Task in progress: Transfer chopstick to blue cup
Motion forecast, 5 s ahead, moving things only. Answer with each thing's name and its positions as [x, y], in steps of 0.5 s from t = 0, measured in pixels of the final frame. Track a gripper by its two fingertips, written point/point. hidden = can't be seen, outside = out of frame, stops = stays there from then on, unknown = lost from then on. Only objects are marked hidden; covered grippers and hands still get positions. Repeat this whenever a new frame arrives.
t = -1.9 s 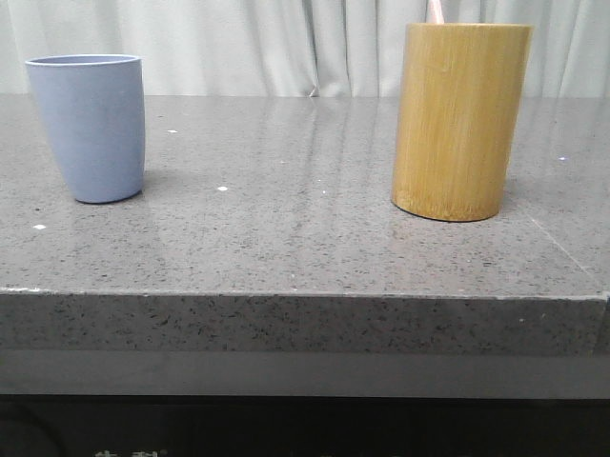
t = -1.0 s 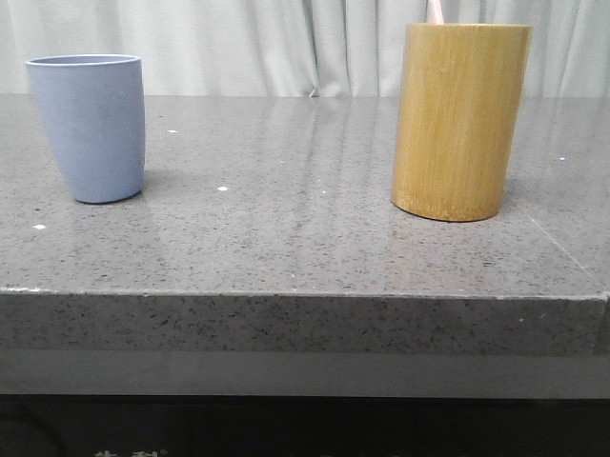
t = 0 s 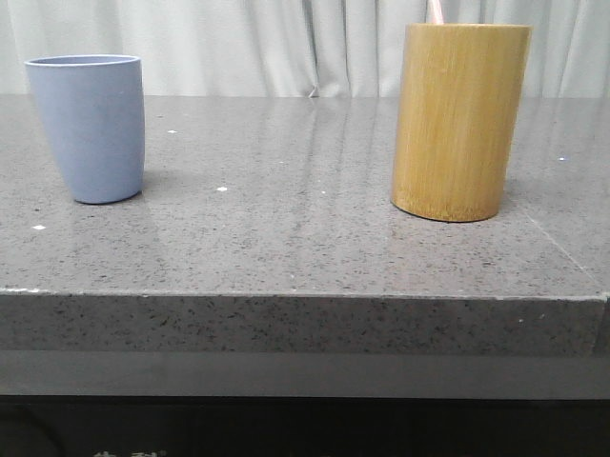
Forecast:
blue cup: [92, 128] [92, 128] [92, 128] [92, 128] [92, 128] [92, 128] [92, 128] [132, 96] [180, 61] [313, 108] [320, 128]
black gripper: outside outside outside outside outside outside [10, 69]/[99, 80] [57, 47]/[109, 49] [112, 20]/[130, 13] [255, 78]/[274, 70] outside

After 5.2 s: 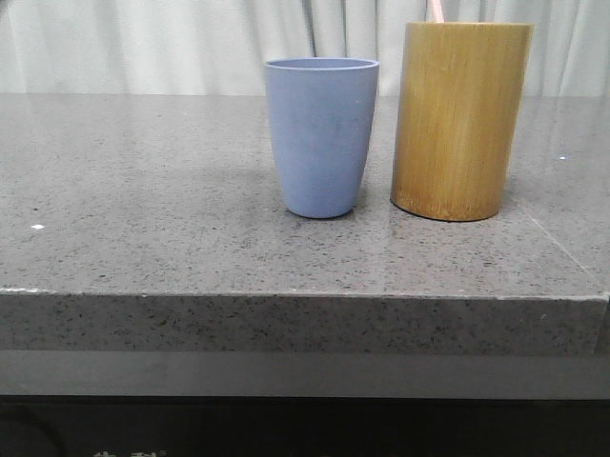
pale pink chopstick: [445, 76] [445, 76] [445, 76] [445, 76] [445, 76] hidden hidden hidden hidden [307, 76] [307, 76]

